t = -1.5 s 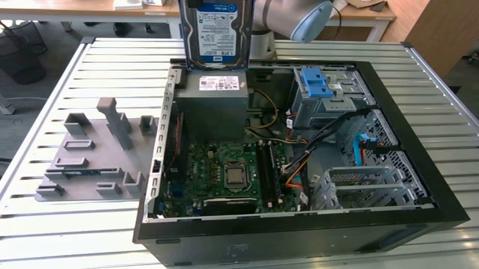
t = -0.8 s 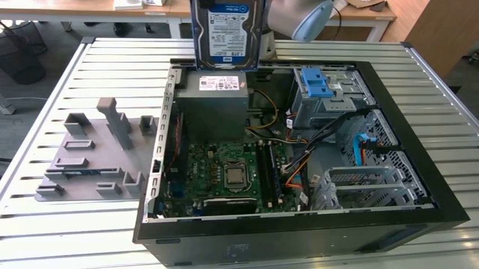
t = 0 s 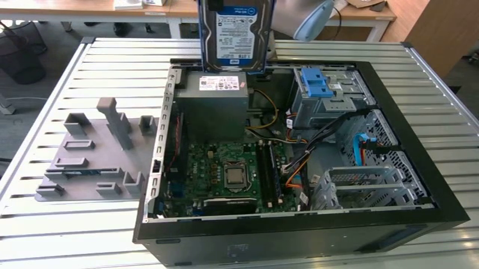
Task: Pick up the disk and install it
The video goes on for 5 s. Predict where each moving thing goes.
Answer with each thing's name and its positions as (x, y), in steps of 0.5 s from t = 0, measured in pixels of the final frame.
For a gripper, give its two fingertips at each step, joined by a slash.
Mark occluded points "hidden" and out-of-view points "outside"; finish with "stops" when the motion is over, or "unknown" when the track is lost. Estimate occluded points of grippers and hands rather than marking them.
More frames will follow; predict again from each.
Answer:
hard disk in blue caddy: (236, 34) (239, 36) (242, 37) (245, 38) (249, 39) (256, 40) (260, 41) (262, 43) (264, 45) (267, 48) (274, 49)
gripper: (216, 4)/(216, 12) (217, 7)/(216, 15) (217, 9)/(217, 17) (217, 9)/(217, 17) (225, 9)/(226, 17) (235, 9)/(236, 18) (240, 10)/(241, 19) (242, 12)/(243, 21) (243, 15)/(244, 24) (244, 18)/(245, 28) (251, 19)/(253, 29)

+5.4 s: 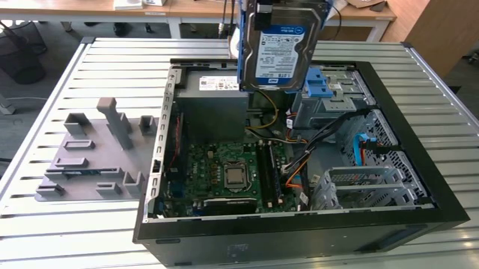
hard disk in blue caddy: (280, 50) (282, 53) (284, 56) (285, 60) (285, 62) (286, 63) (286, 64) (286, 64) (288, 67) (289, 71) (291, 75)
gripper: (258, 20)/(260, 30) (261, 23)/(263, 33) (262, 26)/(264, 36) (263, 29)/(265, 40) (264, 33)/(266, 44) (264, 33)/(266, 44) (264, 33)/(266, 44) (264, 33)/(266, 44) (265, 36)/(267, 47) (266, 39)/(268, 51) (267, 44)/(269, 56)

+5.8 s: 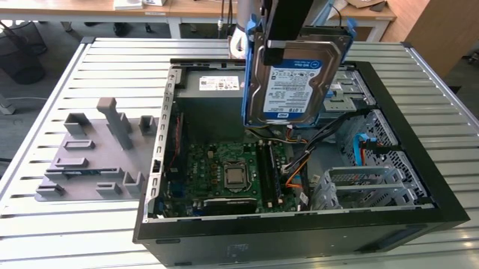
hard disk in blue caddy: (293, 81) (295, 88) (297, 94) (300, 99) (304, 103) (308, 107) (313, 111) (318, 114) (325, 118) (335, 122) (346, 126)
gripper: (269, 50)/(271, 63) (270, 56)/(273, 70) (272, 63)/(274, 77) (273, 68)/(276, 83) (276, 71)/(279, 87) (285, 73)/(289, 88) (289, 75)/(293, 91) (291, 82)/(296, 99) (298, 88)/(302, 105) (309, 93)/(315, 110) (321, 96)/(327, 113)

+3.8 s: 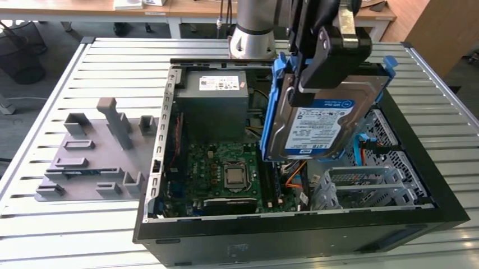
hard disk in blue caddy: (320, 117) (331, 120) (342, 124) (352, 128) (359, 130) (366, 132) (373, 134) (380, 136) (385, 138) (389, 140) (392, 141)
gripper: (294, 85)/(299, 102) (304, 91)/(309, 108) (316, 95)/(322, 112) (327, 97)/(334, 114) (336, 98)/(343, 116) (344, 101)/(352, 118) (353, 104)/(361, 122) (360, 107)/(369, 125) (367, 109)/(376, 127) (369, 112)/(378, 129) (374, 113)/(384, 130)

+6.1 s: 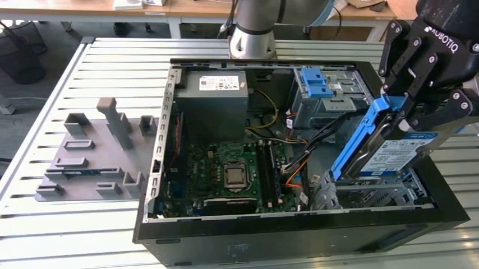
hard disk in blue caddy: (397, 144) (396, 145) (396, 147) (394, 148) (393, 150) (391, 152) (390, 153) (389, 155) stops
gripper: (382, 117)/(391, 134) (382, 117)/(391, 134) (381, 119)/(390, 136) (380, 121)/(389, 139) (379, 123)/(388, 140) (377, 125)/(386, 142) (376, 127)/(385, 144) (375, 129)/(384, 146) stops

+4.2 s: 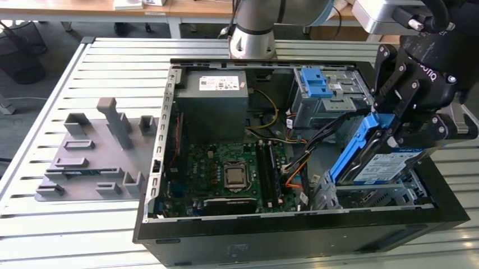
hard disk in blue caddy: (387, 157) (387, 157) (386, 158) (385, 159) (384, 160) (383, 161) (381, 163) (379, 165) (378, 166) stops
gripper: (374, 132)/(382, 149) (373, 132)/(382, 149) (373, 133)/(381, 150) (372, 133)/(381, 150) (371, 135)/(379, 152) (370, 137)/(378, 154) (368, 139)/(376, 156) (367, 141)/(375, 157) (366, 142)/(374, 159) stops

